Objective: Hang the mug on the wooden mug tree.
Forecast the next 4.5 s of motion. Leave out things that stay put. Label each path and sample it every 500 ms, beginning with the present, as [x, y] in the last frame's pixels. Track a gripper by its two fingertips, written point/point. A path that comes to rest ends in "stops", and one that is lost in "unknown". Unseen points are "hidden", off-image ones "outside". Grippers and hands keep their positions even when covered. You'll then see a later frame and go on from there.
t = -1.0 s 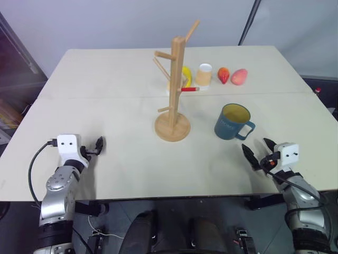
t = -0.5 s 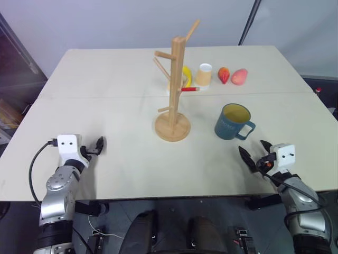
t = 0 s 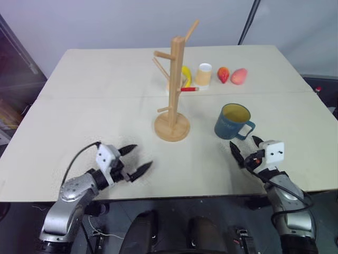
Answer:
blue mug with yellow interior: [233, 122] [233, 122] [233, 122] [232, 126] [217, 131] [198, 122] [193, 109] [183, 108] [181, 110] [184, 110]
left gripper: [137, 145]/[153, 161] [158, 147]/[171, 169] [161, 151]/[173, 174] [161, 153]/[173, 176] [161, 151]/[173, 174] [160, 140]/[173, 162] [159, 124]/[174, 146] [158, 117]/[175, 138] [147, 115]/[165, 132] [128, 114]/[148, 125]
right gripper: [230, 141]/[252, 135] [239, 138]/[264, 134] [242, 135]/[266, 133] [242, 132]/[258, 131] [229, 125]/[233, 123] [207, 105]/[210, 102] [202, 94]/[205, 90] [192, 95]/[196, 87] [202, 102]/[211, 90] [225, 110]/[237, 101]

